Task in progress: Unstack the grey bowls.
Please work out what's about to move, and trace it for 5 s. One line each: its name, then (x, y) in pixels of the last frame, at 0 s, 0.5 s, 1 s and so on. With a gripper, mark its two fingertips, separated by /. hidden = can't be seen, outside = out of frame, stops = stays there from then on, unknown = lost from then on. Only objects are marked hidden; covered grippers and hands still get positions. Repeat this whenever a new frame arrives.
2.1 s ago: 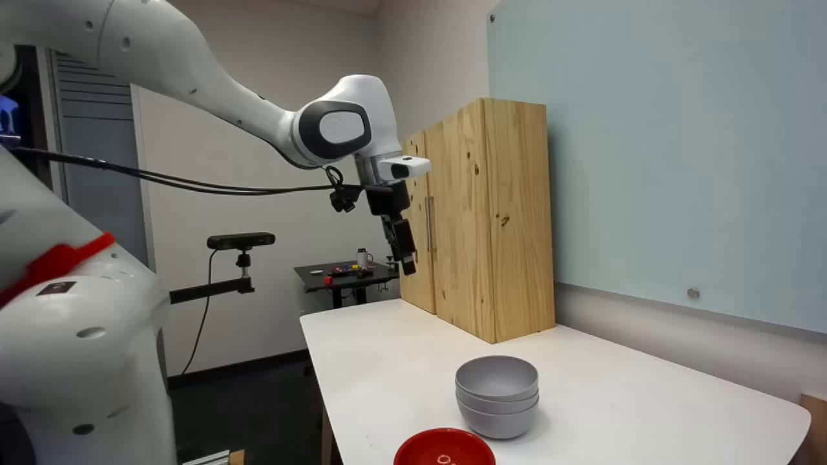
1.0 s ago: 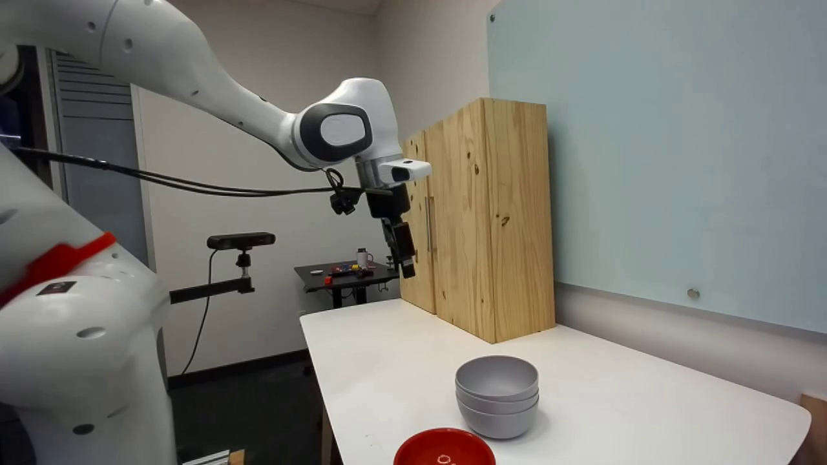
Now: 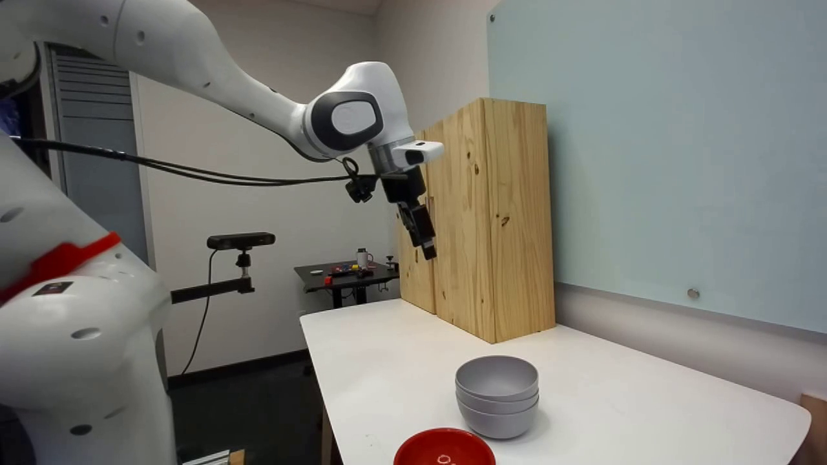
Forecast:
gripper: (432, 256)/(420, 245) (467, 256)/(455, 243) (495, 264)/(481, 249) (517, 304)/(503, 286) (508, 323)/(487, 305) (544, 328)/(507, 319) (555, 330)/(515, 319) (558, 375)/(516, 355) (551, 376)/(513, 356) (552, 391)/(512, 370) (544, 399)/(503, 377)

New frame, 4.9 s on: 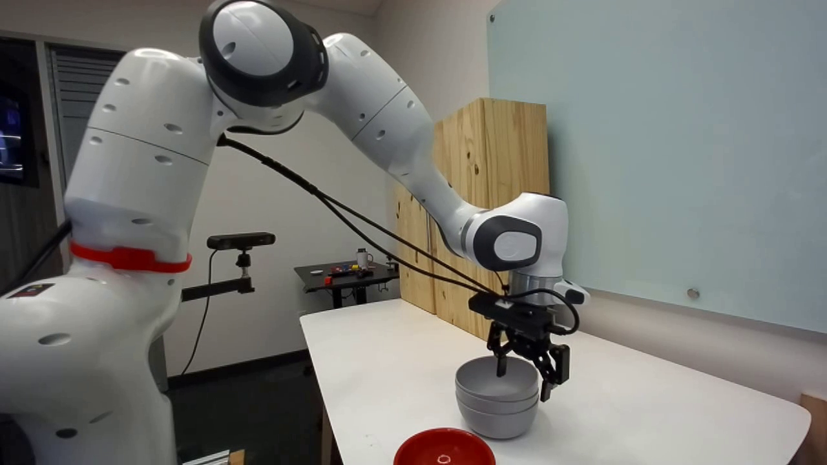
grey bowl: (496, 385) (496, 385) (496, 385) (496, 385) (491, 384) (486, 384) (482, 382) (484, 378) (486, 374) (483, 363) (477, 332)
gripper: (545, 398)/(503, 376) (534, 400)/(511, 388) (523, 395)/(522, 395) (529, 398)/(515, 390) (538, 401)/(505, 383) (525, 399)/(516, 394) (521, 402)/(519, 401) (522, 400)/(520, 399) (522, 388)/(520, 387) (520, 377)/(518, 376) (511, 333)/(509, 333)

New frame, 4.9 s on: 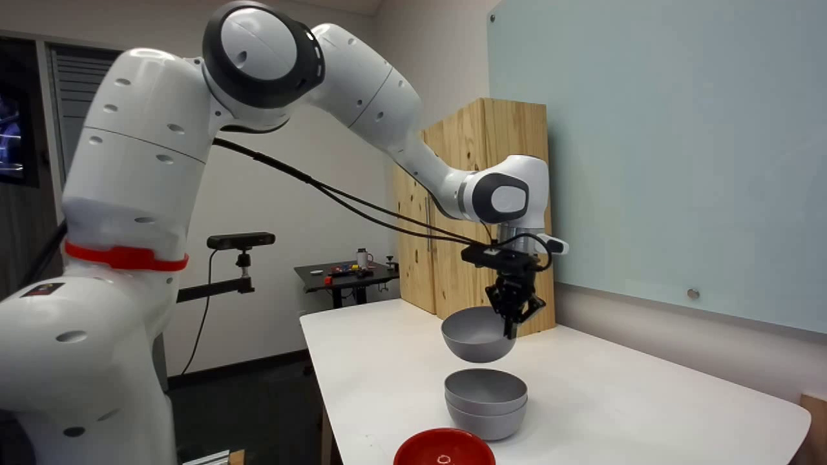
grey bowl: (478, 335) (467, 315) (447, 324) (427, 334) (411, 346) (407, 359) (403, 364) (405, 375) (408, 387) stops
gripper: (512, 338)/(511, 337) (498, 315)/(496, 314) (475, 314)/(474, 314) (447, 329)/(446, 329) (434, 347)/(433, 347) (429, 362)/(428, 361) (422, 367)/(421, 366) (425, 379)/(424, 378) (428, 395)/(427, 394) (431, 401)/(427, 397) (440, 405)/(424, 389)

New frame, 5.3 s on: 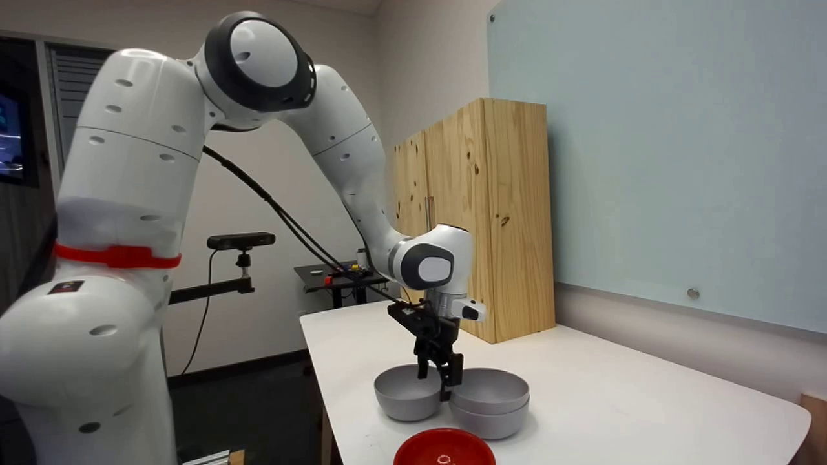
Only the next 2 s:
gripper: (445, 399)/(423, 379) (449, 368)/(429, 351) (464, 334)/(441, 324) (466, 316)/(443, 308) (465, 315)/(443, 307)

